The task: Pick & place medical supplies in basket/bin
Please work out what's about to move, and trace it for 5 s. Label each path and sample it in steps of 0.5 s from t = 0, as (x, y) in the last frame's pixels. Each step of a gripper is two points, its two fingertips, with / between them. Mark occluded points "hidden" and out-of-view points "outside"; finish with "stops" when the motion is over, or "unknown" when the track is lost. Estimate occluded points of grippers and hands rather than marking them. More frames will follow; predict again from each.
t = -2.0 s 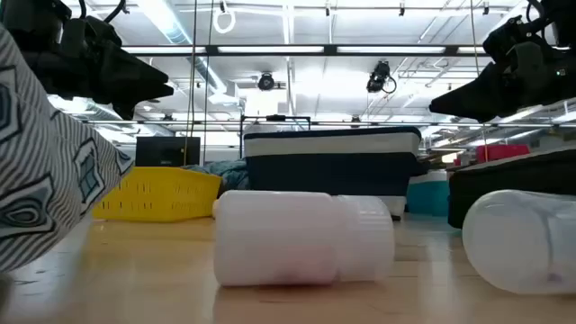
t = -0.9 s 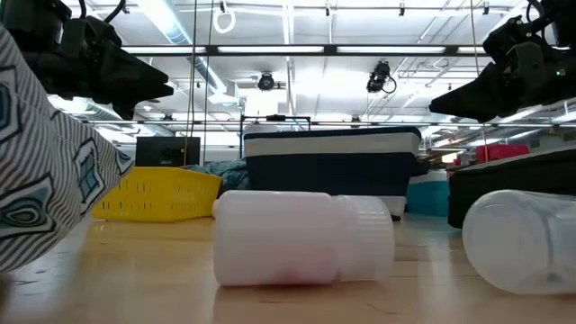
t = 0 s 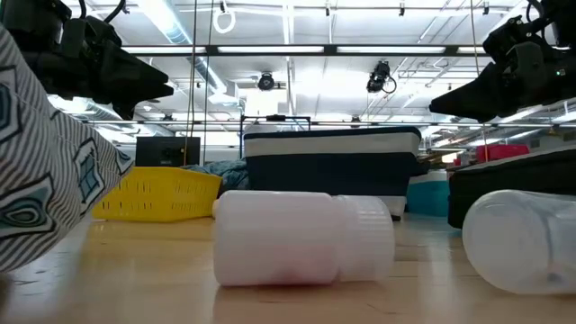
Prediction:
robot's left gripper: (173, 92)/(168, 80) (173, 92)/(168, 80) (174, 90)/(170, 79) (174, 88)/(170, 75) (174, 88)/(170, 74) (172, 83)/(165, 67) (175, 82)/(162, 58) (183, 80)/(170, 56) (193, 89)/(178, 67) (212, 94)/(202, 80) (214, 98)/(206, 85)
robot's right gripper: (430, 104)/(429, 107) (430, 104)/(429, 107) (430, 104)/(429, 107) (430, 104)/(429, 107) (431, 103)/(429, 107) (427, 83)/(424, 90) (415, 74)/(409, 87) (368, 91)/(362, 97) (331, 107)/(324, 110) (314, 141)/(306, 142) (311, 191)/(303, 185)

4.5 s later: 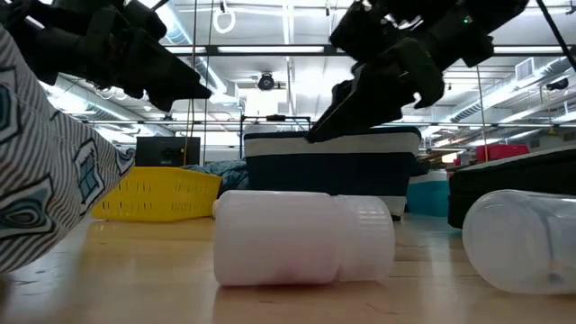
white gauze roll: hidden hidden hidden hidden hidden hidden (253, 160) (260, 72) (272, 10) (299, 53) (316, 80)
robot's right gripper: (314, 141)/(306, 142) (311, 191)/(303, 185) (309, 205)/(303, 198) (309, 219)/(304, 211) (295, 228)/(293, 224) (298, 228)/(296, 226) (258, 176)/(258, 176) outside (265, 6)/(261, 11) (308, 72)/(307, 75) (316, 106)/(318, 107)

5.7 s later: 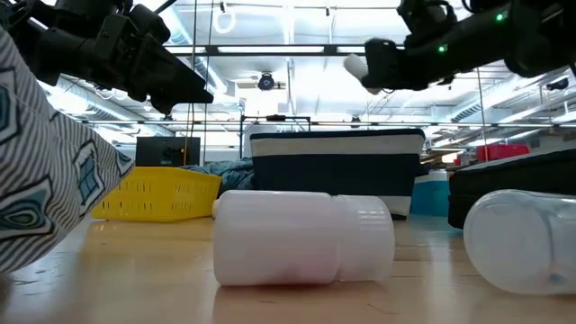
white gauze roll: (362, 74) (382, 89) hidden hidden hidden hidden (386, 121) hidden hidden hidden hidden
navy and white striped fabric bin: (337, 174) (337, 174) (341, 174) (345, 174) (356, 173) (369, 173) (383, 172) stops
robot's right gripper: (365, 82)/(368, 82) (397, 94)/(401, 92) (409, 104)/(412, 101) (433, 116)/(436, 114) (438, 128)/(442, 126) (433, 125)/(436, 123) (393, 129)/(396, 129) (402, 129)/(405, 129) (430, 122)/(434, 121) (443, 122)/(447, 120) (451, 117)/(454, 115)

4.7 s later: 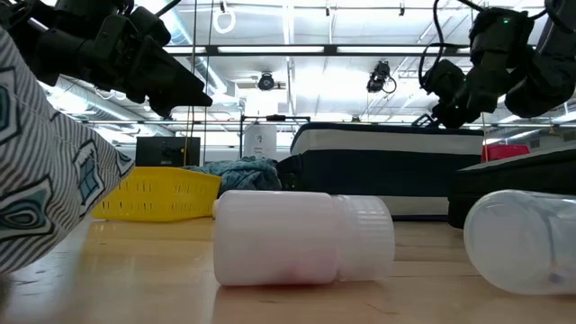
navy and white striped fabric bin: (385, 172) (385, 172) (393, 172) (393, 172) (391, 172) (378, 171) (360, 169) (358, 169) (358, 169) (355, 169) (350, 169)
robot's right gripper: (445, 117)/(449, 115) (456, 120)/(459, 118) (458, 116)/(461, 114) (461, 118)/(463, 116) (463, 125)/(465, 122) (447, 129)/(450, 127) (439, 153)/(442, 151) (439, 168)/(442, 167) (433, 170)/(451, 163) (414, 141)/(429, 138) (379, 110)/(392, 108)

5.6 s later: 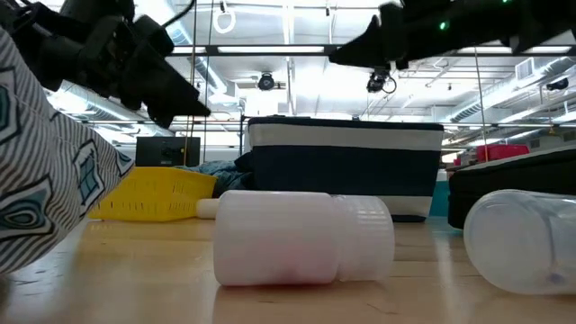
white gauze roll: hidden hidden hidden hidden hidden hidden (283, 173) (308, 125) (319, 107) (326, 100) (326, 98)
robot's left gripper: (211, 114)/(200, 97) (246, 149)/(235, 140) (243, 167)/(233, 162) (258, 186)/(251, 190) (263, 212)/(258, 222) (260, 217)/(259, 218) (265, 188)/(264, 190) (294, 129)/(293, 130) (310, 112)/(309, 112) stops
robot's right gripper: (328, 58)/(335, 59) (347, 79)/(347, 83) (352, 82)/(350, 86) (350, 80)/(350, 85) (352, 84)/(351, 88) (353, 83)/(351, 88) (365, 100)/(361, 106) (352, 99)/(350, 108) (350, 87)/(345, 98) (345, 85)/(341, 94) (329, 101)/(326, 107)

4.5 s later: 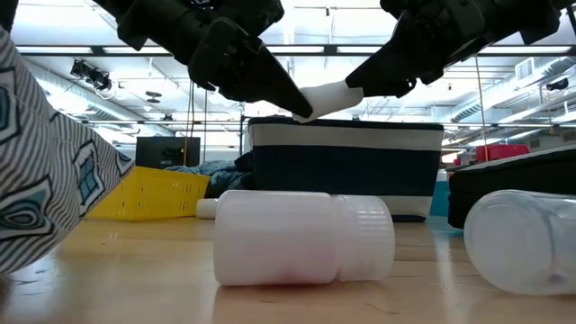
white gauze roll: (326, 100) (326, 98) (326, 97) (325, 95) (325, 95) (325, 84) hidden hidden hidden hidden hidden
navy and white striped fabric bin: (345, 169) (345, 169) (345, 169) (345, 169) (345, 169) (345, 169) (345, 169) (345, 169) (345, 169) (353, 170) (366, 171)
robot's left gripper: (311, 111)/(310, 111) (311, 111)/(310, 111) (310, 112)/(309, 112) (309, 113)/(308, 112) (311, 50)/(306, 27) (230, 72)/(222, 53) (214, 87)/(205, 71) (214, 89)/(203, 73) (213, 94)/(202, 78) stops
robot's right gripper: (345, 85)/(341, 94) (329, 101)/(326, 107) (328, 100)/(327, 102) (327, 98)/(326, 100) (327, 98)/(326, 100) (318, 85)/(319, 87) (358, 92)/(362, 92) (389, 110)/(394, 108) (405, 121)/(409, 119) (417, 143)/(421, 141) (431, 153)/(435, 151)

